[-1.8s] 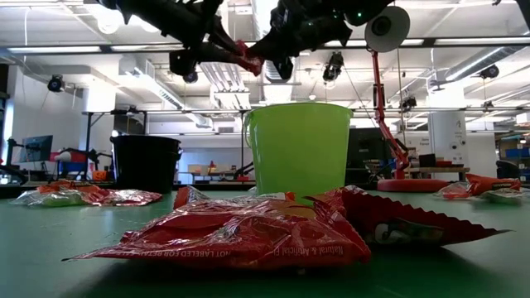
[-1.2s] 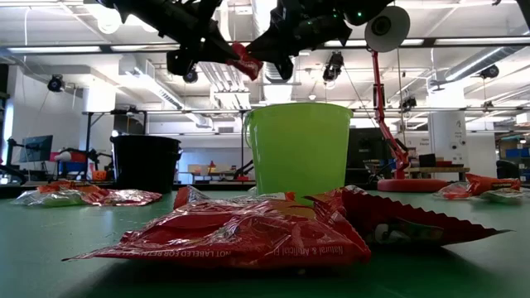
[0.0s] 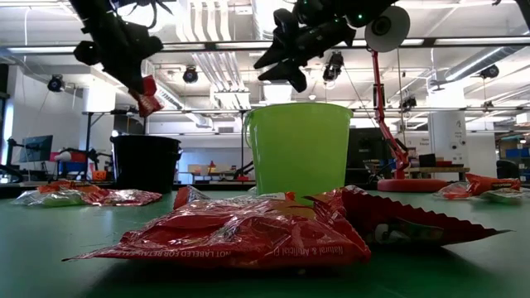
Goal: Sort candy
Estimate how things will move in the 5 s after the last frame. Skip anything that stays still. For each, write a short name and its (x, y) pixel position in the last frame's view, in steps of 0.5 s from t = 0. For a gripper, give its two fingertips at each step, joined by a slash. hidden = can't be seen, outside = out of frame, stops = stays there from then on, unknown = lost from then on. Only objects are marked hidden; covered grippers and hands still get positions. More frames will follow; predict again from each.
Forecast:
orange candy packet: (490, 184) (490, 184) (490, 184) (490, 184) (490, 184) (490, 184) (490, 184) (490, 184) (490, 185) (489, 185) (478, 170)
robot's left gripper: (140, 92)/(141, 92) (139, 99)/(145, 100) (145, 98)/(151, 97) (161, 88)/(164, 86) (164, 71)/(167, 69) (166, 57)/(169, 55) (165, 53)/(168, 51) (166, 56)/(169, 55) stops
robot's right gripper: (257, 68)/(260, 77) (269, 46)/(271, 57) (310, 61)/(314, 69) (369, 85)/(376, 91) (398, 116)/(404, 120) (441, 152)/(440, 155) (442, 160)/(438, 164) (444, 163)/(442, 167) (482, 165)/(477, 170) (488, 187)/(484, 190) (479, 180)/(479, 180)

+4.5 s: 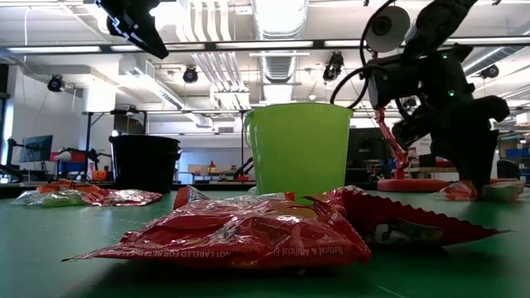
orange candy packet: (489, 185) (478, 170) (431, 143) (372, 120) (313, 97) hidden hidden hidden hidden hidden hidden
robot's right gripper: (488, 187)/(484, 190) (479, 180)/(479, 180) (387, 107)/(387, 107) (324, 93)/(324, 93) (303, 90)/(303, 90) (287, 69)/(290, 78) (290, 86)/(294, 92) (307, 115)/(308, 117) (322, 158)/(320, 158) (325, 173)/(322, 173) (330, 192)/(327, 192)

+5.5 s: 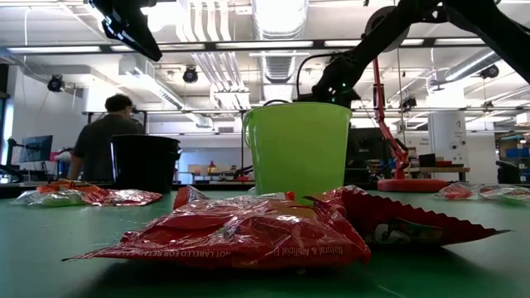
green candy in clear wrapper: hidden hidden (287, 70) (271, 47) (254, 20) (250, 14) (249, 13) (249, 15) (232, 17) (156, 14) (83, 2)
robot's left gripper: (158, 59)/(160, 57) (159, 60)/(162, 56) (182, 53)/(181, 47) (192, 39)/(189, 30) (214, 19)/(209, 6) (240, 17)/(236, 4) (252, 16)/(248, 4) (250, 13)/(250, 11) (238, 19)/(237, 18) (156, 4)/(156, 3) outside
robot's right gripper: (333, 187)/(333, 187) (324, 129)/(324, 129) (293, 77)/(293, 77) (273, 54)/(273, 54) (254, 20)/(254, 20) (252, 16)/(252, 16) (252, 16)/(252, 17) (252, 17)/(252, 17) (251, 12)/(254, 21) stops

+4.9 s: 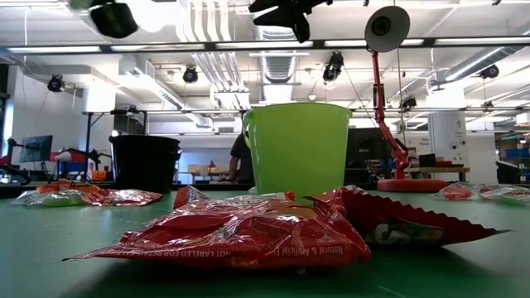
orange and white candy packet: (70, 189) (70, 189) (70, 189) (70, 189) (70, 189) (70, 189) (70, 189) (70, 189) (70, 189) (79, 188) (90, 186)
robot's left gripper: outside outside outside outside (59, 40)/(47, 25) (96, 93)/(100, 89) (94, 126)/(101, 124) (76, 153)/(84, 153) (70, 175)/(78, 178) (84, 183)/(90, 185) (76, 194)/(80, 196)
robot's right gripper: (251, 11)/(255, 22) (251, 11)/(255, 22) (251, 11)/(255, 22) (251, 11)/(255, 22) (252, 13)/(256, 24) (271, 50)/(276, 57) (278, 59)/(282, 65) (284, 67)/(288, 71) (284, 67)/(288, 71) (296, 76)/(300, 81) (296, 76)/(300, 81)

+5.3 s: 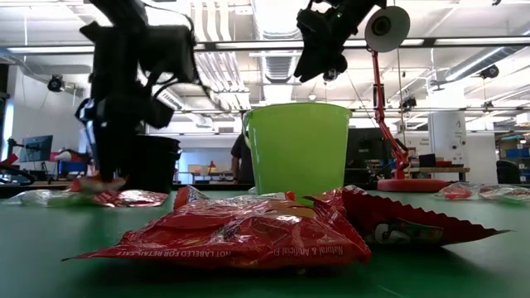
orange and white candy packet: (97, 185) (130, 151) (171, 101) (253, 92) (277, 81) (290, 99) hidden hidden hidden hidden hidden
robot's left gripper: (106, 179)/(106, 179) (120, 161)/(120, 161) (178, 92)/(178, 92) (253, 83)/(253, 83) (277, 72)/(277, 72) (284, 76)/(284, 75) (268, 85)/(269, 80) (233, 53)/(232, 48) (196, 9)/(194, 2) (169, 9)/(166, 3) (163, 9)/(159, 2)
robot's right gripper: (296, 76)/(301, 81) (297, 76)/(301, 81) (297, 77)/(301, 81) (297, 75)/(301, 80) (325, 53)/(330, 58) (336, 49)/(341, 54) (362, 64)/(366, 68) (408, 61)/(413, 65) (422, 69)/(428, 74) (438, 61)/(446, 67) outside

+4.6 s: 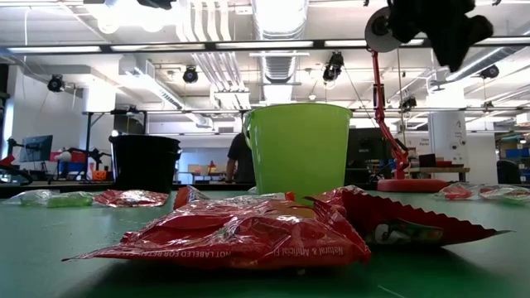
orange candy packet: hidden hidden hidden hidden hidden hidden hidden hidden (488, 78) (381, 58) (343, 50)
robot's left gripper: (168, 9)/(164, 3) (163, 9)/(159, 2) (162, 9)/(158, 3) (162, 9)/(158, 3) (157, 11)/(153, 5) (156, 12)/(152, 5) (154, 13)/(150, 7) (150, 15)/(145, 9) (158, 20)/(154, 15) (165, 34)/(164, 32) (163, 39)/(163, 38)
robot's right gripper: (447, 62)/(456, 68) outside outside outside outside outside outside outside (485, 71)/(485, 71) (370, 51)/(370, 51) (335, 47)/(335, 48)

